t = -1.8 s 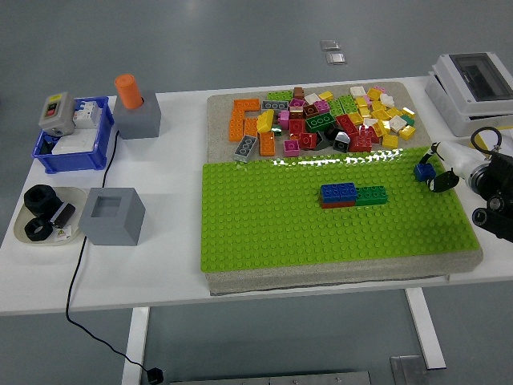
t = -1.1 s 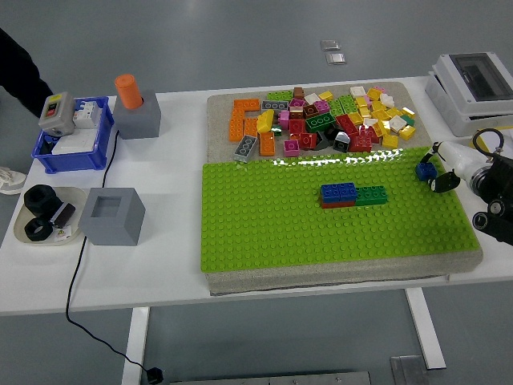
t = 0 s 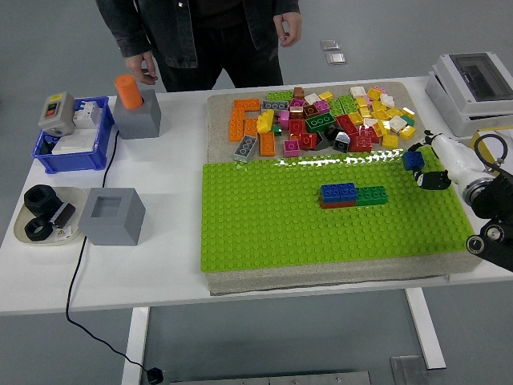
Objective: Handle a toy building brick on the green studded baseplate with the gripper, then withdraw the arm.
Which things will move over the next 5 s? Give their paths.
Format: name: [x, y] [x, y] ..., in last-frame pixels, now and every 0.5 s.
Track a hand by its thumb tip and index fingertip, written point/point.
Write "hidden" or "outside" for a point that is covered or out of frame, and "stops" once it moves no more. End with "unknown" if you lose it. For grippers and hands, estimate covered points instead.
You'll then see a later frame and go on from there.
small blue brick: [414, 160] [386, 175] [369, 185] [366, 190] stops
small pink brick: [321, 107] [321, 105] [405, 163] [425, 180] stops
white and black robot hand: [415, 170]/[408, 152] [389, 186]/[382, 165] [371, 197]/[364, 175] [366, 202]/[360, 180] [364, 202]/[359, 180] stops
human hand on the left: [154, 75]/[155, 83] [215, 40]/[215, 45] [238, 33]/[244, 36] [217, 32]/[219, 36] outside outside outside outside outside outside outside
human hand on the right: [283, 41]/[283, 46] [314, 88]/[319, 99] [404, 154]/[414, 169] [424, 108]/[438, 114] outside [2, 91]/[13, 91] outside outside outside outside outside

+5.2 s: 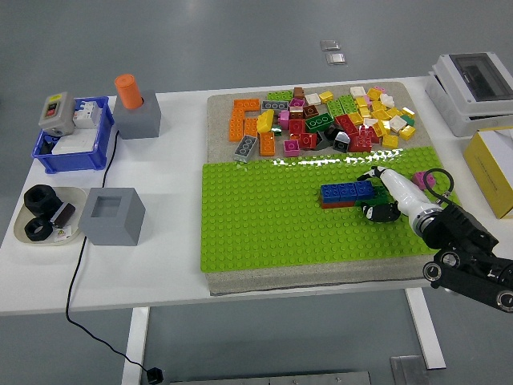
white and black robot hand: [362, 204]/[357, 180] [356, 211]/[365, 162] [358, 198]/[377, 149] [349, 180]/[362, 173] [350, 187]/[360, 183] [350, 191]/[359, 187] [349, 194]/[357, 190] [347, 189]/[355, 186] [375, 167]/[387, 158] [429, 177]/[439, 120] [433, 180]/[437, 130]

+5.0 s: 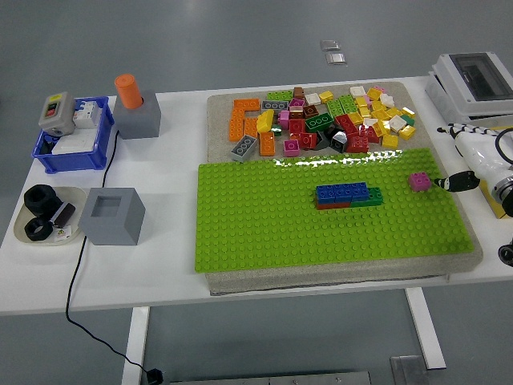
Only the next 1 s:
white and black robot hand: [433, 180]/[437, 130] [433, 188]/[429, 155] [431, 188]/[428, 155]

